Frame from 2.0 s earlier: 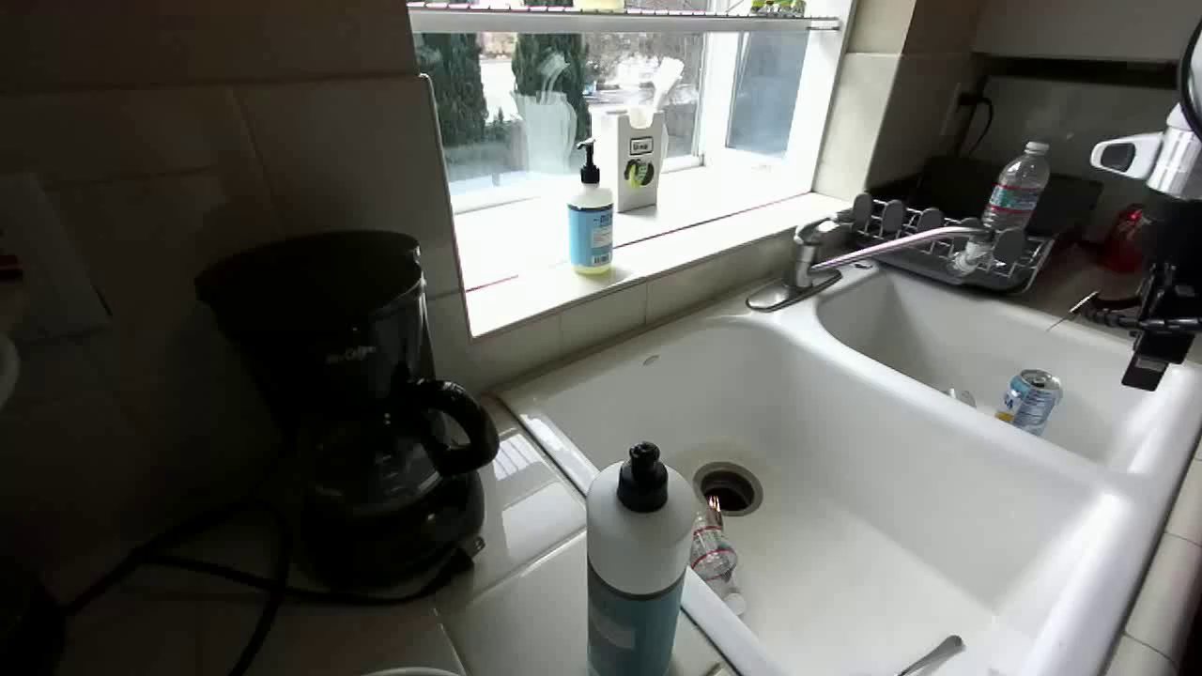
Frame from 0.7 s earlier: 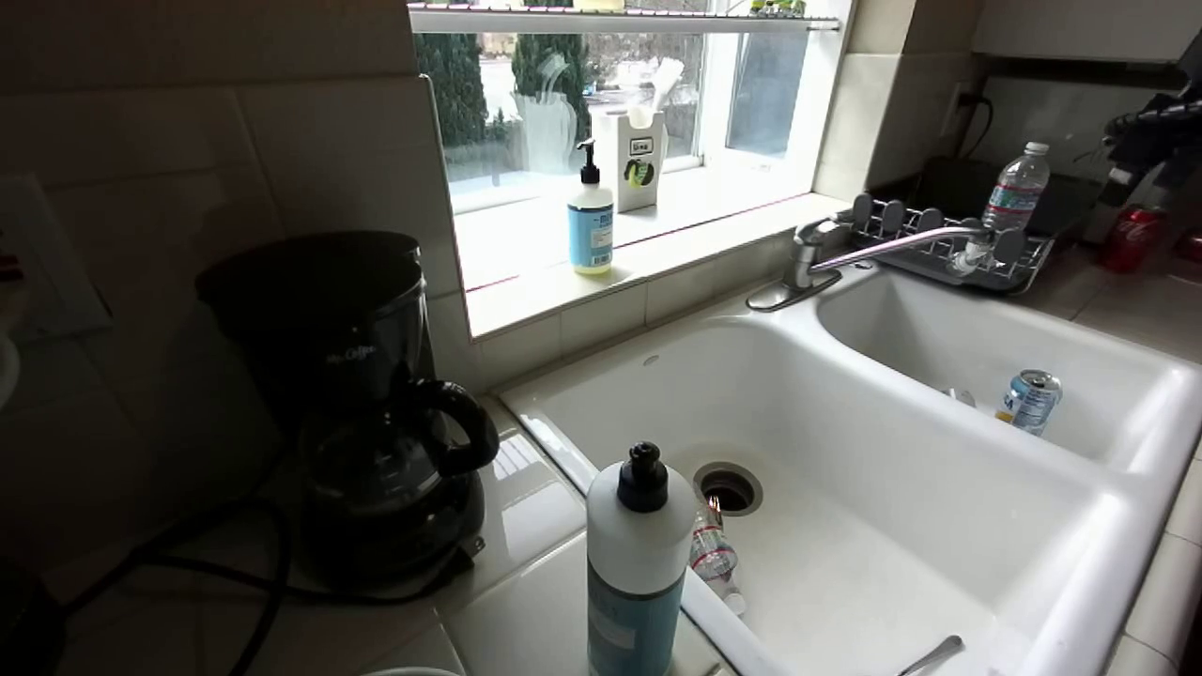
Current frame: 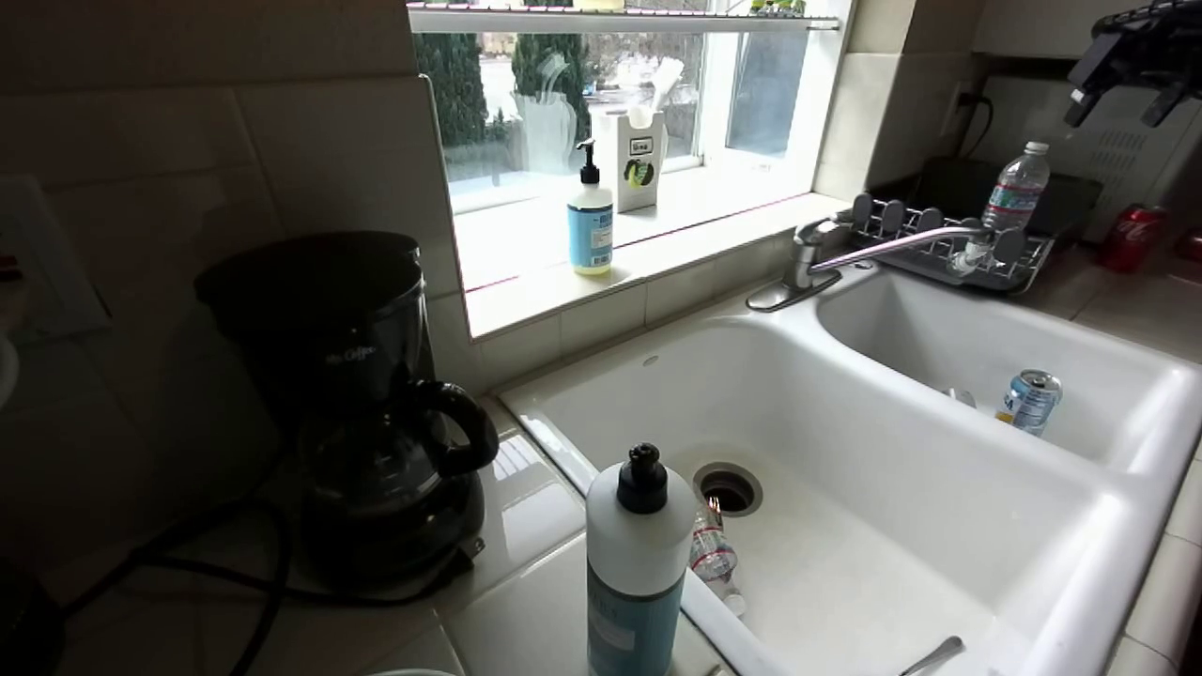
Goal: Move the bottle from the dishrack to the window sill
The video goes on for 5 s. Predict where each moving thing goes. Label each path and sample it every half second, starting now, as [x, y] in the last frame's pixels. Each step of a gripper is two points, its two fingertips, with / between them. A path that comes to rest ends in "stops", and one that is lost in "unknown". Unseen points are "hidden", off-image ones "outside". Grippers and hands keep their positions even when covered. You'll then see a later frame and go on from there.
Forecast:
black robot gripper: [1071, 124]/[1149, 124] [1083, 126]/[1171, 127] [1088, 121]/[1171, 124] [1050, 123]/[1121, 126] [1039, 125]/[1104, 128] [1029, 127]/[1086, 130] [1024, 133]/[1077, 137] [1025, 143]/[1075, 148] stops

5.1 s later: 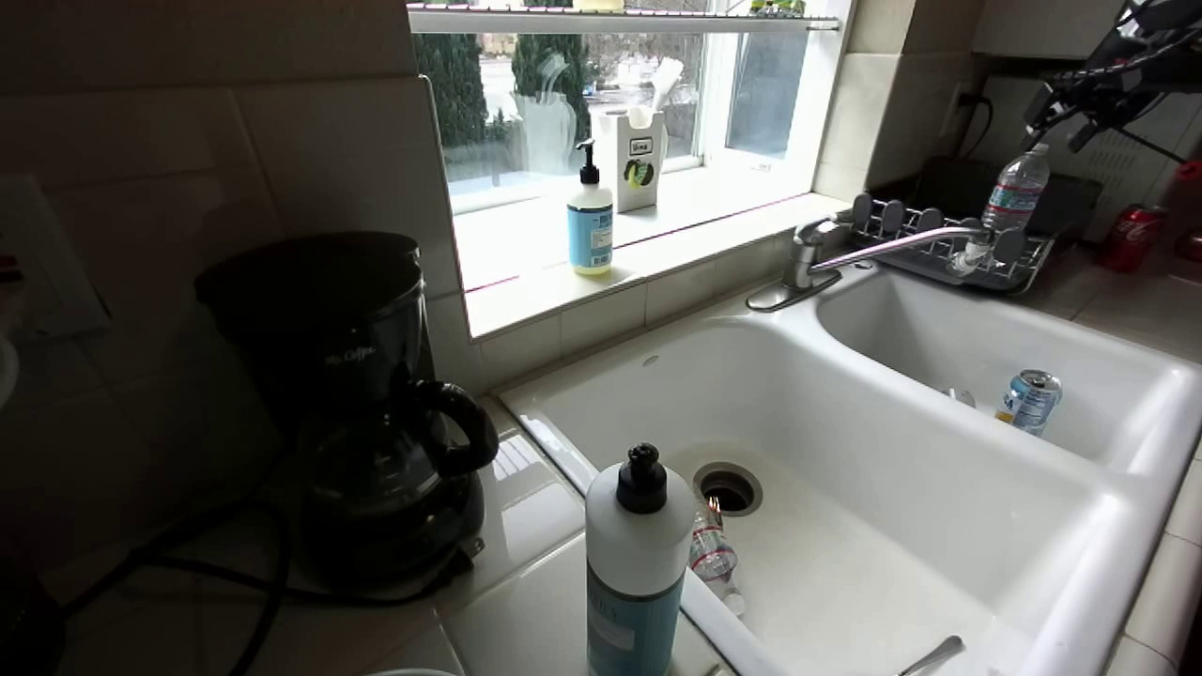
clear plastic water bottle: [1010, 207] [1010, 207] [1010, 207] [1010, 207] [1013, 192] [1016, 174] [1037, 92] [977, 73] [934, 82] [891, 93] [841, 121]
black robot gripper: [1024, 146]/[1072, 150] [1024, 146]/[1072, 150] [1024, 146]/[1067, 150] [1024, 148]/[1057, 152] [1030, 132]/[1058, 136] [1038, 112]/[1061, 116] [1067, 23]/[1093, 24] [1005, 1]/[1028, 2] [960, 13]/[982, 14] [916, 27]/[937, 29] [859, 62]/[877, 63]

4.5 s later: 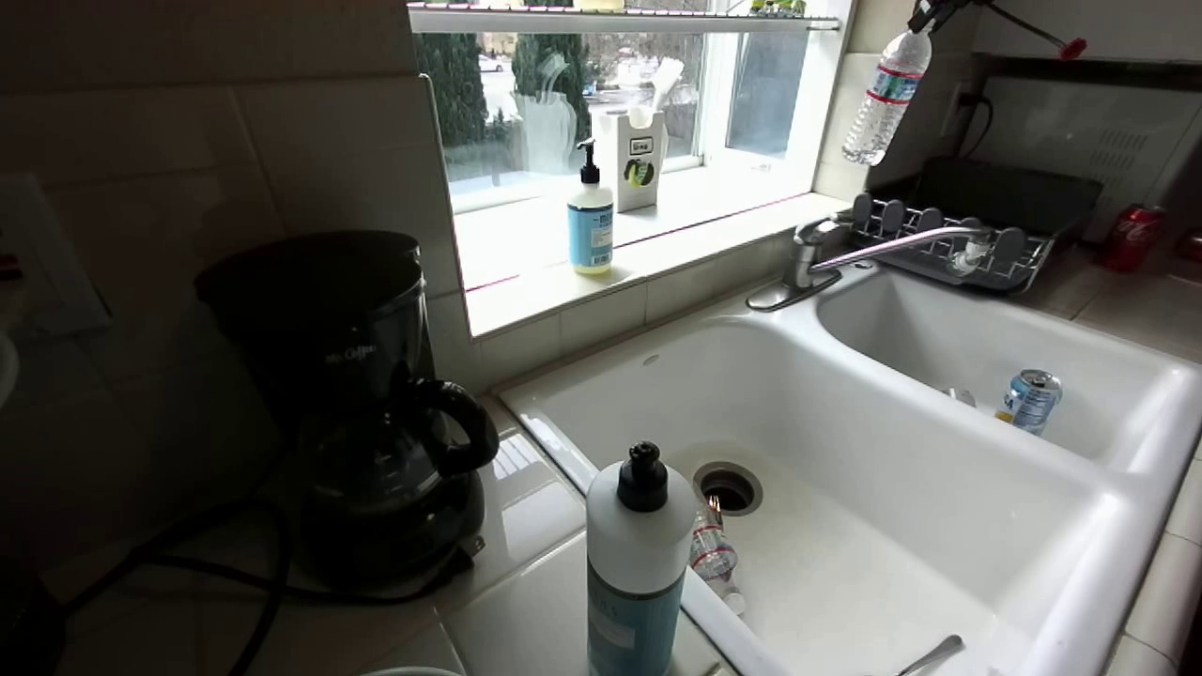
clear plastic water bottle: [888, 94] [838, 123] [807, 144] [806, 152] [805, 157] stops
black robot gripper: [913, 28]/[933, 30] [855, 65]/[872, 65] [820, 90]/[834, 90] [816, 100]/[830, 99] [814, 107]/[827, 105] [811, 109]/[824, 107] [809, 112]/[822, 110] [808, 104]/[828, 100] [809, 90]/[839, 81] [838, 66]/[868, 58] outside

